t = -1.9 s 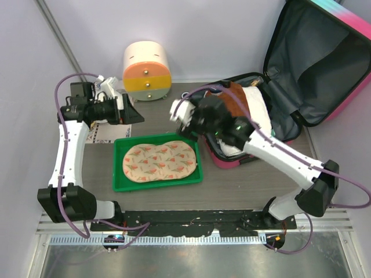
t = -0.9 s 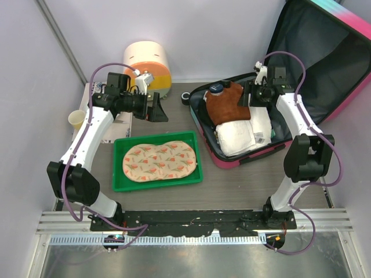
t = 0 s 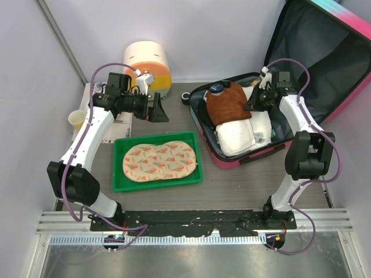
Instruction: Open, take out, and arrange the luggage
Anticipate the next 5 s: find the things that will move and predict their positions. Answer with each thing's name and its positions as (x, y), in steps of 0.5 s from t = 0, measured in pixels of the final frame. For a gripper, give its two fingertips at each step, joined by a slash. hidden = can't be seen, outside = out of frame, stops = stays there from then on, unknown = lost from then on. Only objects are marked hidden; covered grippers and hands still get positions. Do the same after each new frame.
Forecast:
brown towel: (228, 104) (235, 104) (241, 107) (249, 105) (251, 107) (254, 112) (256, 118) (253, 125) (251, 127) (232, 126) (216, 126)
round dark blue jar: (216, 89) (222, 93) (229, 99) (221, 111) hidden hidden hidden hidden hidden hidden hidden
robot's left gripper: (155, 116)/(169, 119) (155, 116)/(169, 120) (167, 110)/(179, 120) (185, 110)/(197, 123) (214, 106)/(229, 121) (231, 107)/(246, 128) (239, 102)/(256, 124) (246, 104)/(256, 118) (249, 112)/(249, 112) (230, 106)/(230, 106) (225, 109)/(226, 109)
robot's right gripper: (245, 109)/(246, 109) (255, 107)/(255, 107) (258, 102)/(258, 102) (258, 92)/(258, 92) (260, 87)/(260, 87) (264, 90)/(264, 90) (261, 99)/(261, 99) (257, 104)/(258, 104) (255, 105)/(256, 109) (248, 128)/(261, 121) (243, 149)/(254, 134)

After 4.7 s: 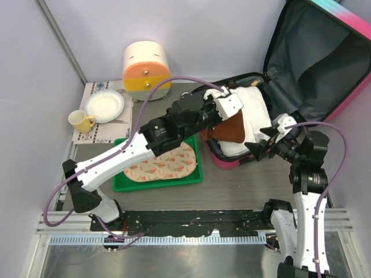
brown towel: (225, 125) (211, 126) (186, 131) (183, 136) (180, 138) (167, 153) (163, 167) (156, 162) (154, 160) stops
robot's left gripper: (228, 106)/(228, 107) (216, 109)/(217, 109) (186, 112)/(187, 113) (177, 118)/(177, 119) (176, 119)/(176, 120) (154, 137)/(154, 138) (137, 163)/(137, 163) (129, 152)/(129, 152) (117, 139)/(132, 149) (137, 122)/(151, 134) (175, 96)/(189, 104)
robot's right gripper: (246, 142)/(260, 129) (240, 147)/(245, 138) (208, 154)/(215, 136) (199, 164)/(203, 143) (195, 163)/(199, 145) (198, 150)/(199, 149) (197, 160)/(197, 160) (183, 149)/(184, 146) (193, 136)/(201, 123) (229, 129)/(243, 121) (245, 103)/(259, 101)

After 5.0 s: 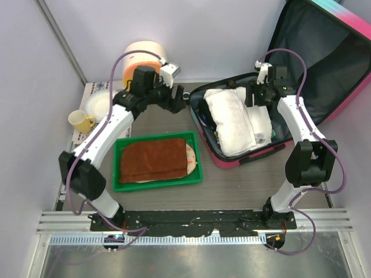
white towel: (239, 120) (239, 120) (239, 120) (239, 120) (240, 120) (241, 118) (242, 118) (242, 118) (241, 118) (236, 117) (230, 117)
robot's left gripper: (173, 98)/(186, 106) (189, 97)/(202, 102) (186, 102)/(199, 107) (186, 101)/(199, 106) (186, 107)/(199, 112) (195, 99)/(208, 104) (207, 98)/(219, 102) (213, 93)/(225, 96) (218, 92)/(223, 93) (218, 93)/(218, 93) (200, 101)/(200, 101)
robot's right gripper: (245, 104)/(259, 102) (237, 102)/(250, 102) (228, 95)/(238, 96) (224, 97)/(237, 98) (223, 99)/(230, 99) (236, 92)/(237, 92) (241, 94)/(252, 95) (252, 92)/(265, 95) (251, 91)/(256, 93) (249, 85)/(249, 85) (215, 82)/(215, 82)

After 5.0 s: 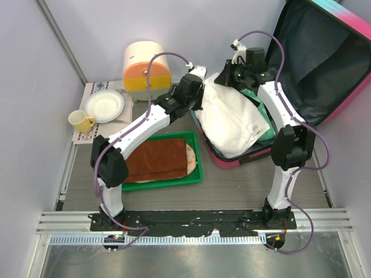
white towel: (231, 117) (217, 125) (202, 133) (188, 142) (173, 157) (158, 161) (154, 161) stops
black cloth: (241, 103) (225, 110) (209, 118) (193, 127) (180, 137) (171, 139) (169, 138) stops
robot's left gripper: (200, 101)/(200, 101) (176, 115)/(176, 115) (167, 132)/(167, 132) (143, 141)/(143, 141) (131, 155)/(131, 156) (123, 147)/(138, 148) (134, 128)/(152, 131) (143, 123)/(154, 131) (139, 137)/(144, 140) (136, 141)/(138, 143) (136, 142)/(138, 144)
robot's right gripper: (215, 82)/(216, 82) (179, 99)/(179, 98) (172, 115)/(173, 114) (155, 129)/(155, 129) (144, 133)/(144, 133) (132, 136)/(133, 135) (156, 117)/(165, 111) (164, 129)/(172, 123) (165, 133)/(172, 127) (163, 133)/(170, 128) (164, 140)/(170, 133)

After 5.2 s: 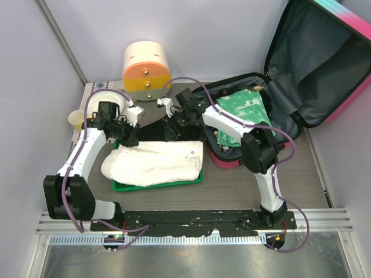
black cloth: (169, 136) (163, 126) (162, 122) (162, 122) (158, 105) (154, 134) (152, 162) (151, 169) (152, 163) (155, 152) (155, 154)
robot's left gripper: (136, 142)/(138, 144) (133, 140)/(142, 147) (126, 105)/(139, 120) (143, 117)/(148, 128) (135, 96)/(135, 96) (117, 118)/(117, 118) (123, 159)/(124, 160) (123, 166)/(123, 167) (128, 144)/(129, 144) (133, 137)/(133, 137) (128, 135)/(137, 142)
robot's right gripper: (167, 140)/(169, 137) (165, 117)/(166, 116) (168, 112)/(168, 111) (168, 112)/(169, 110) (171, 92)/(172, 90) (164, 125)/(164, 122) (166, 150)/(166, 148) (168, 157)/(168, 155) (170, 134)/(170, 132) (170, 129)/(170, 128) (177, 137)/(182, 125)

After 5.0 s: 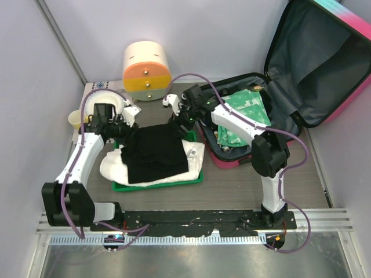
green tie-dye garment: (244, 119) (244, 119) (244, 119) (244, 119) (244, 119) (244, 119) (244, 119) (244, 119) (247, 117) (237, 118) (226, 120)
robot's left gripper: (130, 136)/(136, 141) (120, 121)/(133, 132) (132, 151)/(141, 162) (133, 134)/(144, 146) (133, 135)/(145, 146) (134, 136)/(146, 146) (134, 136)/(146, 146) (134, 128)/(146, 139) (138, 122)/(151, 133) (138, 119)/(151, 127) (124, 118)/(137, 119)
robot's right gripper: (174, 136)/(179, 125) (182, 135)/(187, 124) (220, 112)/(231, 104) (231, 103)/(242, 100) (220, 104)/(230, 101) (218, 107)/(231, 104) (218, 108)/(231, 104) (226, 104)/(227, 104) (236, 94)/(237, 94) (227, 93)/(228, 92) (190, 116)/(191, 115)

